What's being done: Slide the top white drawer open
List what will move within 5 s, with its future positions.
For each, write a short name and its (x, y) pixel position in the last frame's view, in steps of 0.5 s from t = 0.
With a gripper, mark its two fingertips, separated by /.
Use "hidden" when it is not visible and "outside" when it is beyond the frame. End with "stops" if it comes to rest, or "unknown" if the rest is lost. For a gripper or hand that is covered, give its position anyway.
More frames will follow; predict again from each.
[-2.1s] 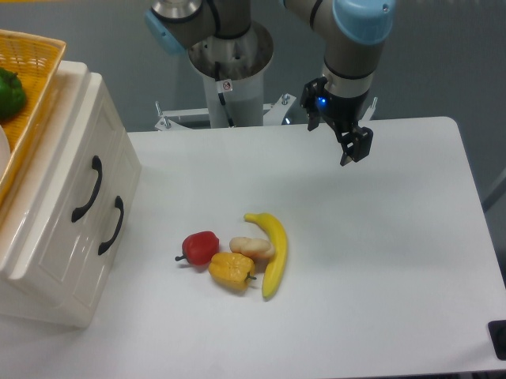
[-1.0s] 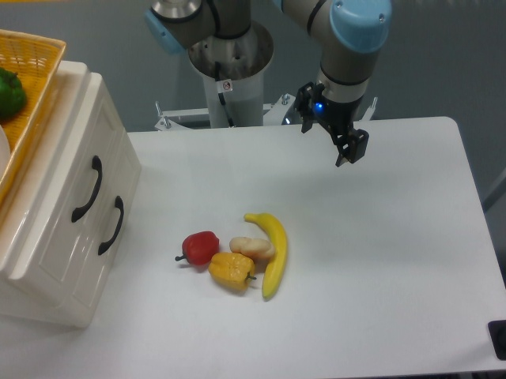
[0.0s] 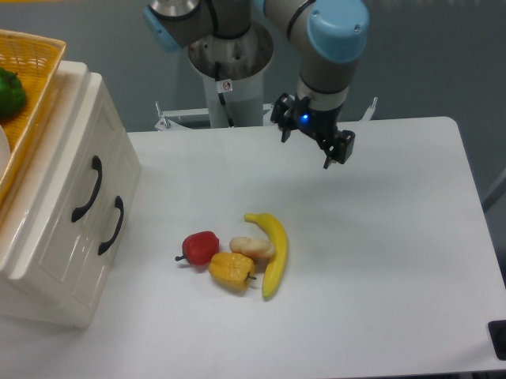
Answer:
gripper: (329, 162)/(290, 138) (307, 167)/(264, 148) (272, 181)/(226, 169) (242, 188)/(194, 179) (213, 200)/(165, 194) (185, 199)/(137, 191) (171, 199)/(123, 190) (151, 200)/(103, 189) (145, 200)/(97, 188) (140, 199)/(92, 187) (141, 199)/(93, 186)

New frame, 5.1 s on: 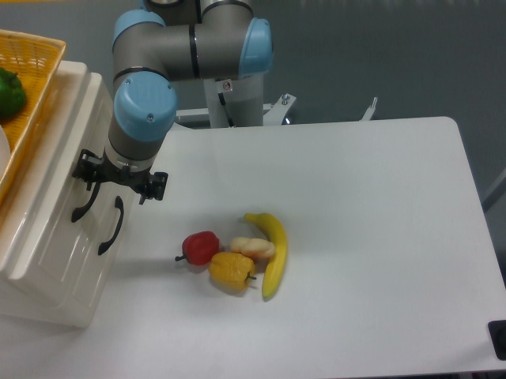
white drawer with black handle: (17, 186) (17, 186) (17, 186) (17, 186) (19, 187) (26, 187) (37, 189) (51, 192) (66, 193) (80, 195) (95, 197)
gripper: (141, 199)/(93, 186) (140, 200)/(92, 187) (139, 200)/(92, 187) (139, 201)/(92, 188) (144, 202)/(98, 189) (150, 202)/(103, 190) (162, 203)/(115, 193) (174, 204)/(127, 196) (189, 204)/(142, 196) (203, 206)/(156, 196) (219, 207)/(173, 196)

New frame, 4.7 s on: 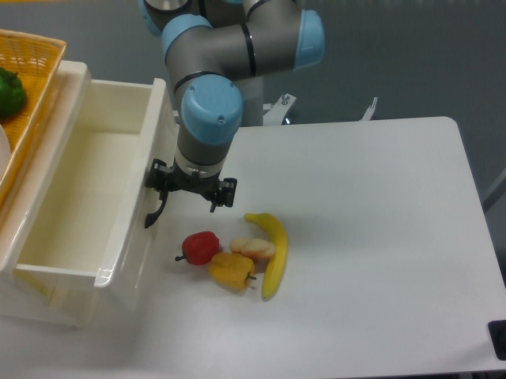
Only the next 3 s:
white drawer with black handle: (89, 197) (99, 198) (104, 199) (108, 200) stops
gripper: (212, 207)/(166, 195) (223, 208)/(177, 197) (226, 209)/(180, 199) (229, 209)/(183, 200) (229, 210)/(183, 201) (229, 209)/(183, 200) (243, 212)/(197, 201)

